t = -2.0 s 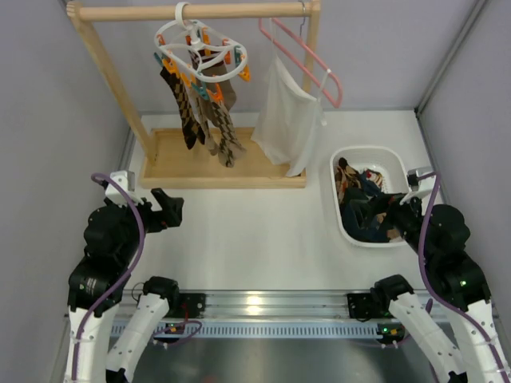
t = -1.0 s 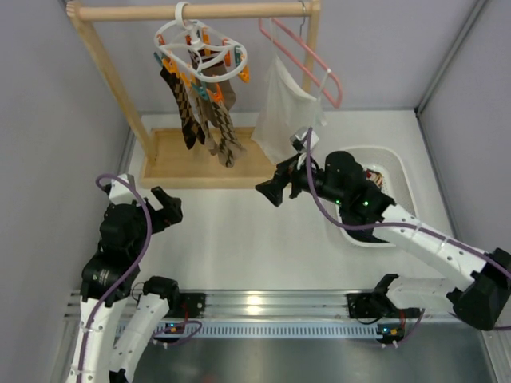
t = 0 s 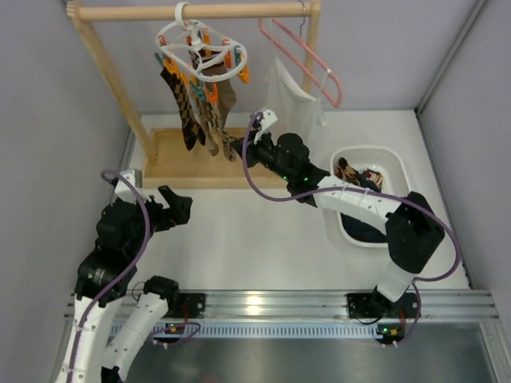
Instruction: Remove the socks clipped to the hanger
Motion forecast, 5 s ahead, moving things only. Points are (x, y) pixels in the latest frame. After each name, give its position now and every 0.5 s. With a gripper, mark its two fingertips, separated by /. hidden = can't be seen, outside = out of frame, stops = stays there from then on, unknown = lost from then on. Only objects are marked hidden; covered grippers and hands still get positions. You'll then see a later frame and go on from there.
beige argyle sock: (221, 128) (219, 138) (227, 142) (224, 144) (221, 145) (226, 172) (281, 197) (353, 188) (377, 186) (378, 180) (377, 181)
robot's left gripper: (162, 204)/(190, 198) (162, 118)/(191, 110) (203, 105)/(240, 103) (192, 98)/(226, 93) (192, 95)/(215, 92) (198, 93)/(207, 92) (187, 114)/(223, 109) (157, 170)/(192, 165) (138, 196)/(171, 187) (129, 201)/(159, 187) (130, 201)/(160, 186)
robot's right gripper: (230, 143)/(231, 143) (221, 166)/(221, 166) (222, 166)/(223, 166) (219, 172)/(219, 171) (217, 174)/(217, 173) (220, 179)/(220, 179) (277, 189)/(278, 189) (374, 174)/(375, 174) (360, 163)/(382, 167) (256, 175)/(281, 163) (197, 150)/(218, 142)

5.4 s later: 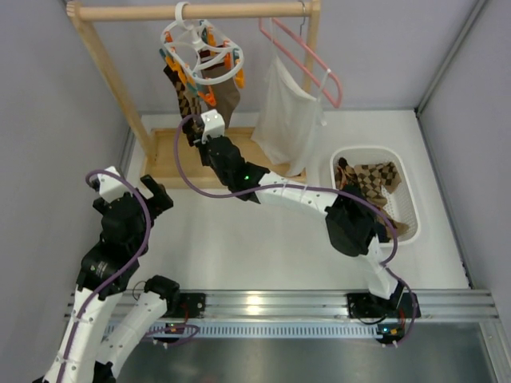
beige argyle sock: (200, 118) (208, 124) (221, 127) (223, 131) (217, 134) stops
dark brown argyle sock: (190, 109) (193, 110) (196, 112) (197, 115) (198, 110) (198, 117) (196, 111) (198, 117) (197, 111) (198, 117) (198, 111)
dark brown argyle sock: (184, 106) (184, 107) (186, 114) (185, 122) (190, 114) (189, 122) (184, 118) (188, 123) (188, 114) (188, 122) (188, 116)
robot's left gripper: (131, 200)/(161, 186) (140, 168)/(170, 155) (172, 112)/(202, 101) (184, 93)/(213, 81) (185, 92)/(211, 82) (189, 87)/(211, 79) (189, 81)/(209, 75) (186, 84)/(208, 77) (183, 82)/(203, 76) (189, 83)/(210, 76) (189, 81)/(208, 74)
robot's right gripper: (200, 142)/(204, 140) (217, 151)/(218, 150) (235, 161)/(235, 160) (231, 169)/(231, 169) (221, 174)/(222, 174) (222, 174)/(222, 174) (222, 176)/(223, 175) stops

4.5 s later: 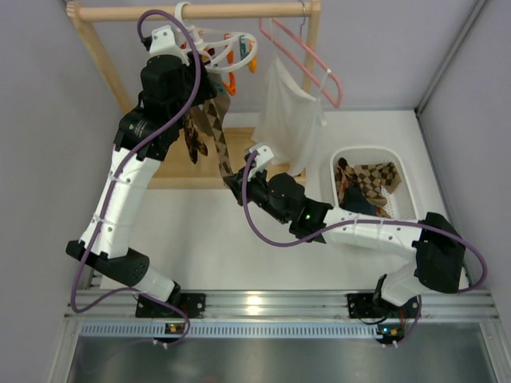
beige argyle sock: (217, 132) (216, 132) (215, 132) (215, 134) (215, 134) (218, 147) (226, 185) (261, 199) (337, 187) (374, 195) (380, 191)
robot's left gripper: (190, 83)/(210, 77) (189, 81)/(208, 75) (188, 85)/(208, 78) (190, 92)/(206, 87) (198, 89)/(214, 85) (197, 77)/(212, 73) (200, 76)/(210, 73) (195, 91)/(224, 82) (183, 157)/(210, 150) (168, 189)/(198, 186) (142, 207)/(171, 196)
robot's right gripper: (224, 178)/(225, 177) (224, 179)/(224, 178) (222, 179)/(222, 179) (220, 178)/(221, 178) (220, 178)/(220, 178) (220, 179)/(220, 178) (220, 184)/(221, 183) (258, 200)/(258, 200) (347, 180)/(348, 180) (355, 177)/(384, 182) (285, 185)/(308, 178)

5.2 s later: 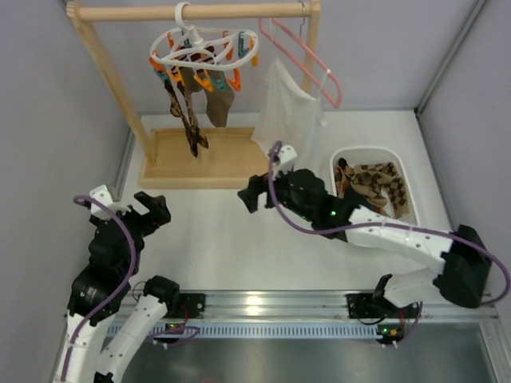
dark brown argyle sock: (192, 113) (193, 114) (192, 115) (206, 124) (222, 135) (218, 136) (212, 136) (213, 137) (262, 193) (314, 188) (355, 181)
dark brown argyle sock: (181, 117) (183, 117) (182, 117) (183, 119) (184, 122) (182, 129) (185, 126) (186, 129) (187, 126) (184, 132) (182, 119)
robot's left gripper: (134, 210)/(162, 196) (135, 211)/(164, 197) (137, 211)/(165, 198) (138, 158)/(168, 145) (171, 100)/(202, 87) (165, 84)/(194, 70) (167, 86)/(193, 72) (181, 82)/(192, 77) (186, 81)/(193, 78) (166, 110)/(197, 96) (163, 189)/(193, 180)
robot's right gripper: (240, 190)/(265, 177) (180, 138)/(197, 130) (198, 133)/(198, 133) (224, 144)/(224, 144) (236, 150)/(236, 150) (231, 155)/(231, 155) (225, 162)/(226, 162) (224, 163)/(225, 163) (254, 180)/(254, 180) (330, 182)/(331, 182) (380, 176)/(381, 176)

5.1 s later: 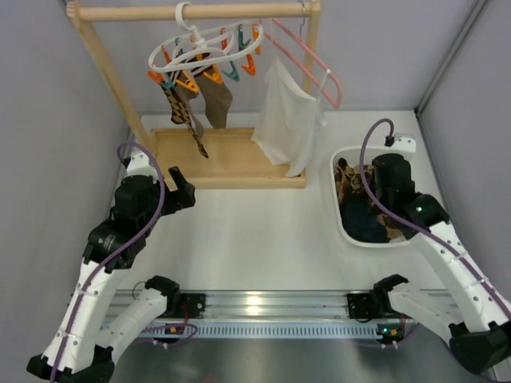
dark brown argyle sock: (361, 180) (376, 203) (387, 208) (390, 210) stops
dark brown argyle sock: (182, 117) (178, 125) (181, 122) (179, 123) (179, 122) (186, 125) (196, 132) (204, 139) (192, 140) (186, 139) (186, 140)
robot's left gripper: (163, 194)/(193, 186) (151, 205)/(181, 196) (130, 211)/(159, 195) (130, 213)/(158, 197) (131, 214)/(159, 198) (135, 212)/(162, 198) (139, 201)/(168, 187) (144, 120)/(174, 104) (147, 106)/(179, 89) (144, 94)/(174, 80) (154, 94)/(179, 84)
robot's right gripper: (381, 177)/(381, 177) (354, 175)/(386, 180) (264, 196)/(289, 188) (195, 163)/(218, 151) (182, 160)/(199, 148) (195, 154)/(195, 154) (225, 172)/(226, 171) (226, 181)/(226, 181) (212, 184)/(213, 184) (206, 187)/(207, 187) (204, 189)/(204, 189)

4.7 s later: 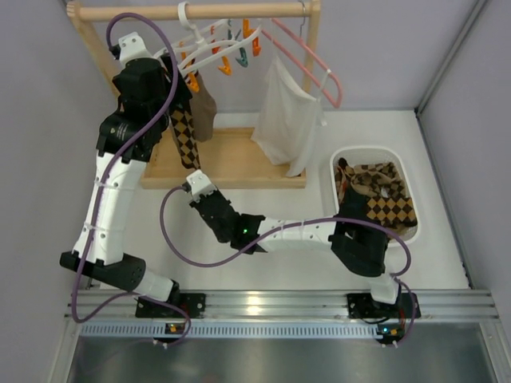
dark brown argyle sock: (185, 140) (187, 140) (207, 216) (252, 221) (315, 207) (363, 179) (370, 149) (358, 180) (360, 180) stops
robot's left gripper: (149, 95)/(178, 82) (159, 94)/(178, 86) (173, 86)/(177, 84) (160, 104)/(190, 91) (140, 168)/(171, 153) (145, 195)/(176, 184) (153, 200)/(183, 191) (154, 200)/(184, 191) (153, 200)/(183, 191) (154, 184)/(184, 175) (154, 159)/(182, 146)
robot's right gripper: (204, 189)/(205, 188) (204, 190)/(204, 190) (214, 202)/(215, 202) (252, 199)/(252, 199) (334, 185)/(334, 185) (382, 162)/(383, 162) (380, 145)/(380, 145) (364, 175)/(390, 185) (359, 166)/(386, 174) (332, 189)/(350, 178) (327, 211)/(337, 196)

